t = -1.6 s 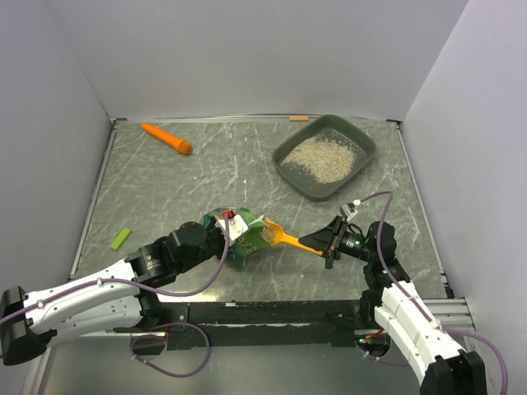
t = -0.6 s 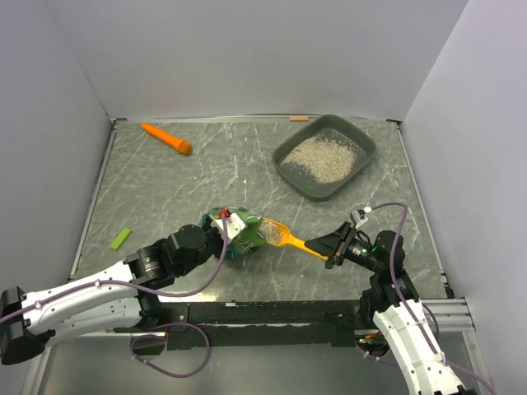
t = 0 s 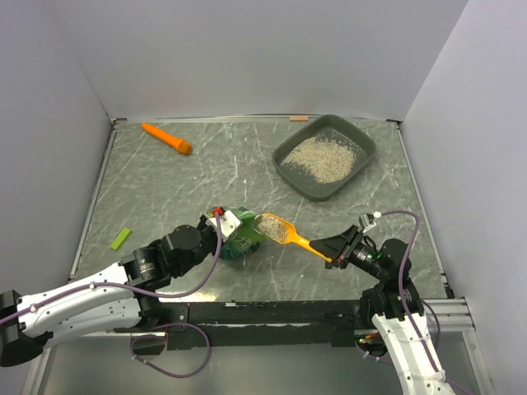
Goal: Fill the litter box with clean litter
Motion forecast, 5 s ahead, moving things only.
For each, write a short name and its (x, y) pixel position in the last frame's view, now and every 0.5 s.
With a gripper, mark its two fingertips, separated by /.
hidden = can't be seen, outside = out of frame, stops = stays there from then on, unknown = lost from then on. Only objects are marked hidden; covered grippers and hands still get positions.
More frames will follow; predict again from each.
yellow plastic scoop: (287, 234) (290, 230) (293, 227) (298, 213) (303, 195) (308, 177) (311, 174) (312, 179) (308, 184) (301, 196) (297, 207)
dark grey litter box: (324, 157) (324, 157) (324, 157) (324, 157) (324, 157) (324, 157) (324, 157) (324, 157) (323, 159) (318, 168) (310, 181)
robot's right gripper: (310, 242)/(311, 245) (313, 242)/(313, 246) (315, 238)/(315, 242) (321, 223)/(319, 227) (323, 197)/(321, 202) (322, 181)/(320, 186) (325, 183)/(326, 187) (326, 182)/(328, 186) (315, 193)/(319, 195) (310, 205)/(314, 208) (303, 223)/(307, 225)

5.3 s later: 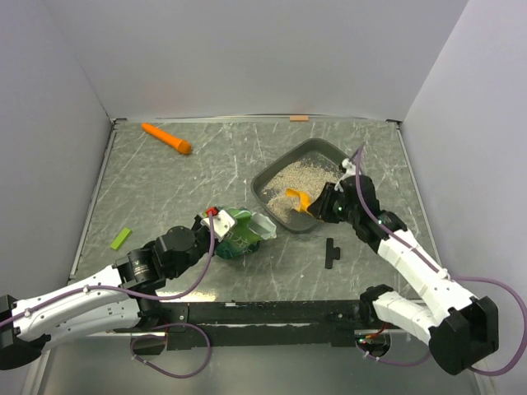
yellow plastic scoop: (298, 202) (305, 189) (306, 184) (290, 210) (281, 221) (274, 226) (272, 227) (270, 227) (267, 226) stops
robot's right gripper: (309, 208)/(314, 209) (312, 198)/(318, 197) (313, 194)/(319, 192) (306, 217)/(312, 214) (297, 228)/(302, 226) (278, 229)/(283, 228) (278, 224)/(283, 225) (275, 226)/(279, 228) (279, 217)/(284, 221) (277, 218)/(281, 221) (282, 211)/(286, 214)

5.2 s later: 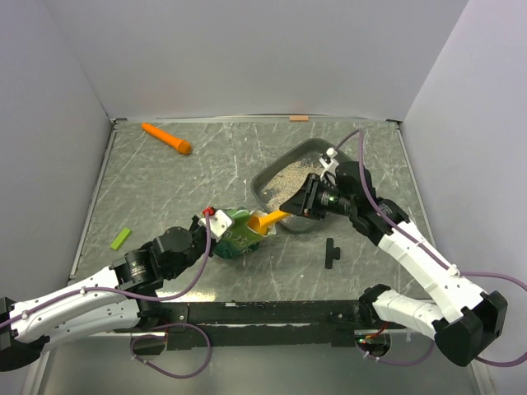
yellow plastic scoop: (267, 221) (265, 216) (255, 219) (248, 231) (238, 234) (239, 234) (249, 233) (263, 235) (270, 236) (274, 237) (276, 236)
green litter bag: (238, 233) (238, 233) (237, 233) (235, 234) (228, 234) (226, 234) (227, 234) (228, 234) (231, 234) (236, 235) (236, 234)
robot's right gripper: (282, 207)/(286, 208) (272, 202)/(278, 203) (254, 212)/(260, 213) (256, 224)/(260, 226) (248, 230)/(250, 233) (251, 231)/(252, 234) (268, 232)/(268, 235) (287, 236)/(287, 238) (296, 238)/(296, 240) (301, 242)/(301, 245) (302, 240)/(303, 243)

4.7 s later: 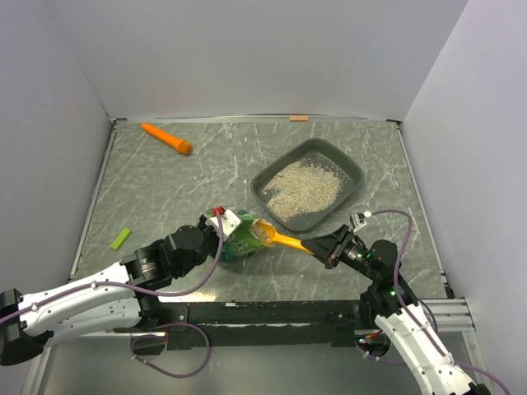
yellow plastic scoop: (275, 236) (277, 237) (280, 237) (282, 237) (283, 239) (285, 239) (285, 237) (286, 234) (290, 221) (305, 194) (308, 200)
robot's left gripper: (227, 223)/(227, 223) (233, 226)/(233, 226) (232, 225)/(232, 225) (230, 223)/(230, 223) (229, 223)/(229, 223) (227, 221)/(227, 221) (225, 220)/(225, 220) (220, 217)/(220, 217) stops
robot's right gripper: (302, 241)/(302, 244) (303, 241)/(304, 244) (312, 242)/(313, 245) (313, 244)/(314, 247) (316, 245)/(317, 249) (321, 245)/(322, 250) (322, 240)/(322, 244) (323, 238)/(323, 242) (329, 229)/(328, 233) (342, 211)/(341, 214) (335, 207)/(335, 211)

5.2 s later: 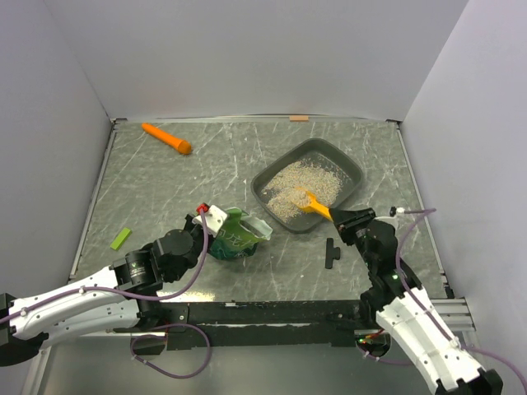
yellow plastic scoop: (308, 203) (311, 195) (315, 182) (313, 183) (297, 182) (285, 207) (279, 220) (264, 225) (264, 225) (256, 225) (249, 230)
robot's right gripper: (331, 210)/(333, 215) (328, 206)/(331, 210) (327, 183)/(333, 185) (320, 179)/(326, 179) (311, 180)/(317, 180) (307, 203)/(312, 201) (307, 214)/(312, 212) (286, 217)/(291, 215) (274, 215)/(279, 215) (256, 216)/(262, 216) (252, 224)/(257, 225)

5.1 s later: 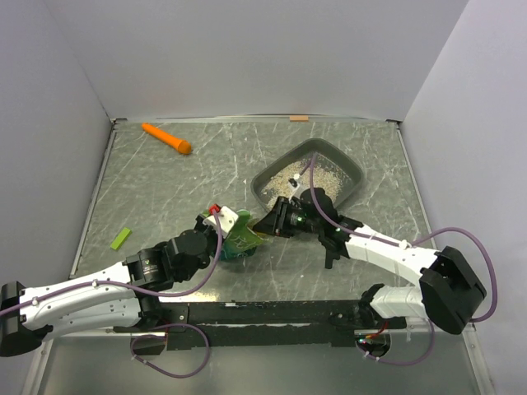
yellow plastic scoop: (248, 232) (255, 234) (264, 235) (274, 238) (281, 240) (284, 242) (290, 245) (294, 245) (292, 240) (292, 225) (298, 198)
robot's left gripper: (224, 219)/(224, 219) (225, 219)/(225, 219) (225, 219)/(225, 219) (230, 223)/(230, 223) (235, 226)/(235, 226) (240, 230)/(240, 230) (242, 232)/(242, 232) (237, 229)/(237, 229) (227, 225)/(227, 225) (212, 217)/(212, 217) (209, 216)/(209, 216)
robot's right gripper: (254, 228)/(258, 229) (270, 235)/(272, 237) (285, 235)/(287, 237) (299, 242)/(300, 244) (306, 247)/(307, 250) (307, 248)/(308, 251) (315, 250)/(316, 254) (324, 250)/(326, 254) (326, 246)/(326, 250) (331, 235)/(331, 238) (332, 211)/(332, 215)

